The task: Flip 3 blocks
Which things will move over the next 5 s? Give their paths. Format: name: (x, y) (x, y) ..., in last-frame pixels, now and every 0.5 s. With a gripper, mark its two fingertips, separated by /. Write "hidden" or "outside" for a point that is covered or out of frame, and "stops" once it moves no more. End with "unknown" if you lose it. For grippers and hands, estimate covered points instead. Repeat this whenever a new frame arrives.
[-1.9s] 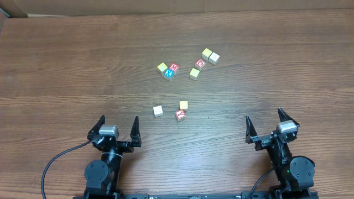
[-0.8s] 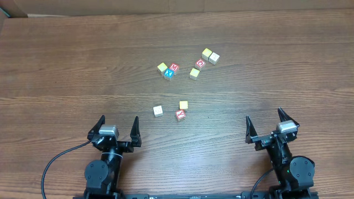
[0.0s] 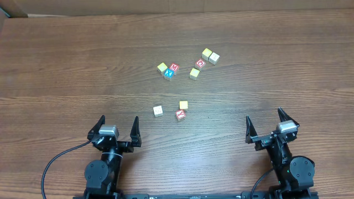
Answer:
robot's left gripper: (105, 117)/(134, 118) (105, 117)/(134, 118) (105, 117)/(134, 118) (105, 117)/(134, 118) (106, 117)/(134, 118) (112, 115)/(141, 120) (120, 95)/(148, 100) (126, 88)/(152, 86) (133, 95)/(157, 91) (127, 94)/(152, 91) (124, 94)/(149, 90)
robot's right gripper: (248, 116)/(278, 109) (248, 116)/(278, 109) (248, 116)/(278, 109) (248, 116)/(278, 109) (248, 116)/(278, 108) (241, 119)/(270, 106) (231, 103)/(254, 86) (219, 100)/(242, 108) (194, 100)/(216, 99) (178, 101)/(200, 102) (183, 106)/(192, 107)

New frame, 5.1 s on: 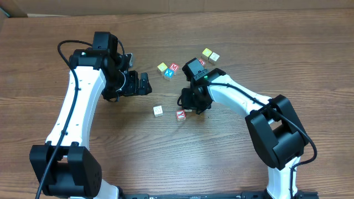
yellow wooden block: (188, 107) (192, 120) (197, 132) (201, 145) (202, 146) (203, 147) stops
robot's left gripper: (123, 94)/(149, 90) (123, 94)/(149, 90) (123, 96)/(149, 92) (123, 96)/(149, 92) (123, 95)/(149, 92) (123, 94)/(149, 90) (123, 94)/(149, 90) (123, 94)/(149, 90) (123, 94)/(149, 90) (123, 94)/(149, 90) (148, 94)/(169, 95)
robot's right gripper: (184, 106)/(192, 107) (192, 108)/(198, 108) (201, 129)/(208, 128) (198, 143)/(205, 144) (200, 146)/(207, 146) (196, 146)/(210, 147) (195, 144)/(209, 145) (199, 147)/(208, 149) (197, 146)/(211, 149) (202, 120)/(230, 127) (217, 96)/(251, 101)

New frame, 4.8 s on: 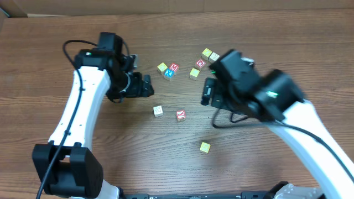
red letter block: (181, 116) (181, 116) (181, 116) (181, 116) hidden hidden hidden hidden hidden hidden (192, 144)
robot's left gripper: (129, 95)/(152, 93) (170, 105)/(190, 105) (179, 119)/(185, 118) (180, 119)/(184, 118) (185, 122)/(190, 124) (188, 141)/(193, 144) (187, 146)/(194, 149) (185, 146)/(194, 151) (172, 127)/(188, 133) (143, 111)/(162, 109) (154, 113)/(166, 110)
robot's right gripper: (209, 94)/(241, 101) (223, 112)/(258, 114) (221, 113)/(256, 116) stops

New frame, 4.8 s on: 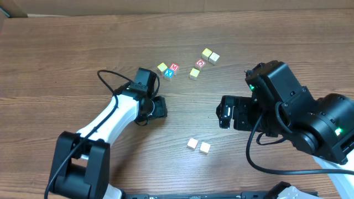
robot's left gripper: (151, 115)/(165, 112) (156, 112)/(164, 110) (155, 114)/(162, 112) (151, 114)/(162, 111) (154, 114)/(160, 112) (156, 114)/(160, 113) (176, 130)/(179, 131) (181, 139)/(184, 141) (180, 137)/(187, 141) (177, 134)/(184, 139) (177, 134)/(182, 137)

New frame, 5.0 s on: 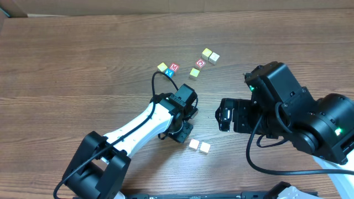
white wooden block: hidden hidden (183, 134) (184, 135) (187, 139) (189, 140) (189, 139) (188, 141) (187, 145) (186, 147) (185, 148)
robot's left gripper: (177, 134)/(182, 137) (178, 122)/(180, 124) (178, 123)/(180, 124) (177, 128)/(179, 129) (181, 133)/(182, 134) (179, 129)/(182, 131) (184, 127)/(189, 129) (183, 132)/(187, 134) (183, 134)/(189, 137) (183, 136)/(189, 139) (179, 138)/(184, 141)
robot's right gripper: (218, 115)/(252, 117) (218, 115)/(252, 117) (217, 116)/(251, 119) (216, 117)/(250, 120) (216, 117)/(250, 120) (215, 117)/(249, 120) (215, 115)/(249, 119) (214, 118)/(242, 123) stops

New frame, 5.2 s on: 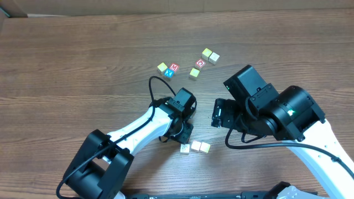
robot's left gripper: (177, 135)/(186, 139) (184, 132)/(192, 136) (186, 134)/(193, 137) (190, 136)/(197, 140) (187, 139)/(193, 142) (178, 129)/(183, 131) (150, 120)/(156, 120) (147, 125)/(155, 125) stops
robot's right gripper: (215, 117)/(244, 123) (216, 118)/(246, 124) (217, 119)/(246, 125) (217, 120)/(247, 126) (217, 122)/(247, 128) (223, 117)/(241, 120) (227, 130)/(227, 130) (219, 146)/(219, 146) (213, 145)/(213, 145) (211, 145)/(211, 145) (207, 146)/(209, 145)

